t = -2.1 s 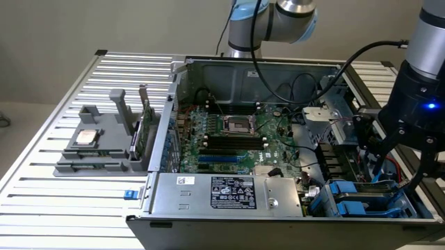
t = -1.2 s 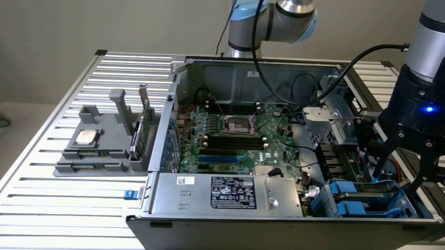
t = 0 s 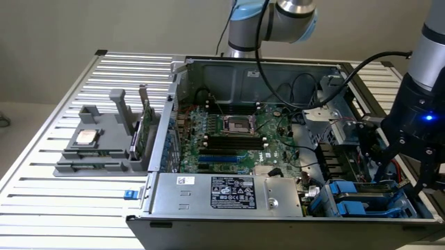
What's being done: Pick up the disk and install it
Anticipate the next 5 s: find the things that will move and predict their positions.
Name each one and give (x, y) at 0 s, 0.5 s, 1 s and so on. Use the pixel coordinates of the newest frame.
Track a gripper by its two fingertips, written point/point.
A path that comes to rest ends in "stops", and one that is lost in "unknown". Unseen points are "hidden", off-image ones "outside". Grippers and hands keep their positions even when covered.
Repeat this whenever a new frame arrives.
black two-finger gripper: (375, 183)/(392, 206) (375, 183)/(391, 206) (374, 183)/(390, 206) (374, 183)/(390, 206) (374, 183)/(389, 205) (376, 183)/(390, 205) (377, 183)/(391, 204) (379, 184)/(392, 205) (382, 185)/(398, 207) (385, 186)/(404, 210) (387, 188)/(407, 212)

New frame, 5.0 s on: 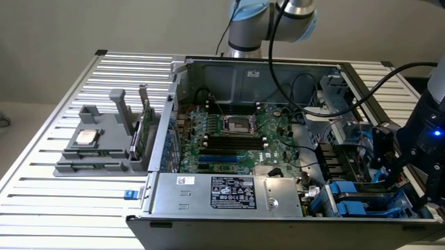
black two-finger gripper: (387, 188)/(407, 212) (390, 193)/(405, 211) (394, 199)/(404, 210) (397, 202)/(404, 209) (397, 202)/(404, 209) (396, 202)/(403, 209) (394, 201)/(401, 208) (393, 200)/(400, 207) (392, 199)/(398, 206) (385, 195)/(391, 202) (382, 192)/(387, 200)

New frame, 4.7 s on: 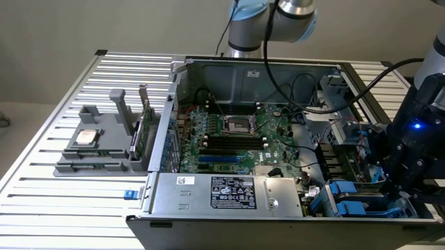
black two-finger gripper: (382, 193)/(388, 201) (381, 192)/(387, 200) (380, 191)/(386, 199) (378, 190)/(384, 198) (375, 192)/(379, 201) (371, 194)/(375, 204) (367, 193)/(370, 202) (364, 181)/(368, 190) stops

